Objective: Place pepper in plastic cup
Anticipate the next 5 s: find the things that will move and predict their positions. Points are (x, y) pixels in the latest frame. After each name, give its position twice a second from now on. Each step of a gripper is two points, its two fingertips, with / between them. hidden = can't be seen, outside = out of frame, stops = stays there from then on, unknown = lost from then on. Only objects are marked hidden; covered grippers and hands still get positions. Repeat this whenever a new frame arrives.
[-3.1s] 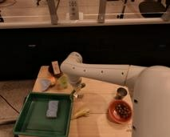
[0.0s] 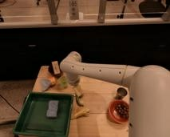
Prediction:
green chili pepper: (78, 100) (78, 100) (78, 100) (78, 100) (78, 100) (78, 100) (78, 99) (79, 95) (79, 91) (82, 88) (82, 86)
robot's right gripper: (79, 96)/(68, 83) (79, 96)/(68, 83) (80, 96)/(70, 84) (80, 98)/(70, 85) (81, 99)/(71, 87) (82, 101)/(73, 89) (79, 99)/(75, 93) (78, 95)/(77, 94) (80, 90)/(79, 90) (82, 87)/(82, 87) (83, 86)/(82, 85)

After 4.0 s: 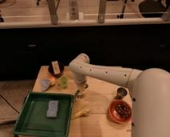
green chili pepper: (79, 91) (82, 88) (82, 86) (79, 84) (75, 83) (70, 81) (65, 78) (63, 78) (62, 78) (61, 78) (60, 79)
robot's right gripper: (80, 90)/(79, 90) (82, 87)/(82, 87) (83, 86)/(82, 85) (81, 84)/(80, 84) (76, 82)/(75, 81) (70, 79)/(69, 78) (66, 78)/(65, 77) (63, 77)/(62, 76) (61, 77)/(60, 76) (60, 78)/(59, 77) (61, 78)/(60, 78)

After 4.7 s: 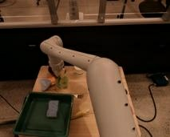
green chili pepper: (60, 79) (61, 79) (61, 79) (61, 80) (72, 87) (80, 92) stops
robot's right gripper: (60, 78)/(59, 78) (61, 78)/(60, 78) (65, 81)/(57, 78) (68, 82)/(54, 77) (69, 82)/(55, 77) (69, 82)/(55, 76) stops

